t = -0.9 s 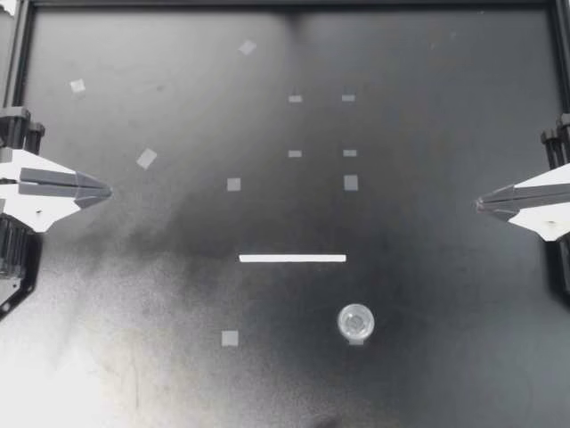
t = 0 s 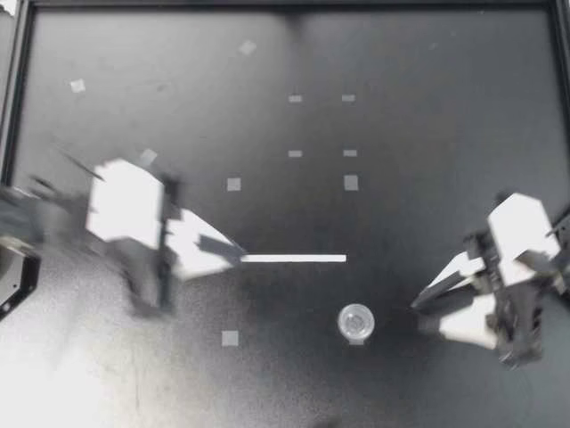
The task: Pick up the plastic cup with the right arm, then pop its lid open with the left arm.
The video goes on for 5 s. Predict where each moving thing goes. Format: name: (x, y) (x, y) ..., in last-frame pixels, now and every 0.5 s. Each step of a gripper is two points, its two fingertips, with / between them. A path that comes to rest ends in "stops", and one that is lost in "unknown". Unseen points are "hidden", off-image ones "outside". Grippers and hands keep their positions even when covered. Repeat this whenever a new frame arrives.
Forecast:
clear plastic cup: (355, 322) (355, 322) (355, 322) (355, 322) (355, 322) (356, 323) (358, 323) (359, 327) (372, 301) (331, 271) (318, 266)
clear plastic lid: (356, 321) (356, 321) (356, 321) (356, 321) (356, 321) (353, 322) (351, 323) (351, 326) (371, 300) (331, 269) (317, 264)
robot's left gripper: (241, 258)/(241, 258) (329, 291)/(329, 291) (337, 311)/(337, 311) (342, 314)/(342, 314) (342, 315)/(342, 315) (344, 316)/(344, 316) (344, 316)/(344, 316) (342, 315)/(342, 315) (287, 279)/(288, 283) (296, 265)/(282, 255) (290, 268)/(280, 259)
robot's right gripper: (427, 336)/(418, 294) (388, 350)/(385, 305) (383, 340)/(383, 295) (380, 341)/(380, 295) (373, 343)/(372, 297) (365, 345)/(364, 299) (364, 345)/(363, 300) (364, 339)/(364, 316) (381, 319)/(376, 296) (331, 283)/(331, 258) (324, 279)/(325, 255)

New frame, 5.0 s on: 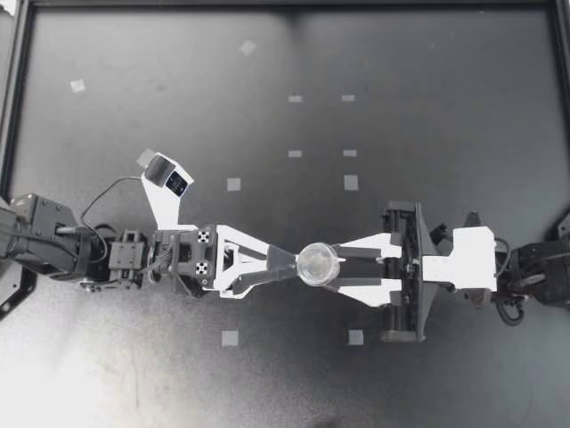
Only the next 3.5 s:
clear plastic cup: (318, 266) (323, 276) (330, 273) stops
clear plastic lid: (317, 264) (335, 259) (373, 259) (389, 257) stops
robot's left gripper: (290, 268)/(280, 259) (290, 264)/(277, 257) (280, 250)/(273, 273) (243, 241)/(234, 307) stops
robot's right gripper: (324, 279)/(325, 255) (324, 289)/(325, 267) (331, 293)/(331, 270) (334, 287)/(333, 263) stops

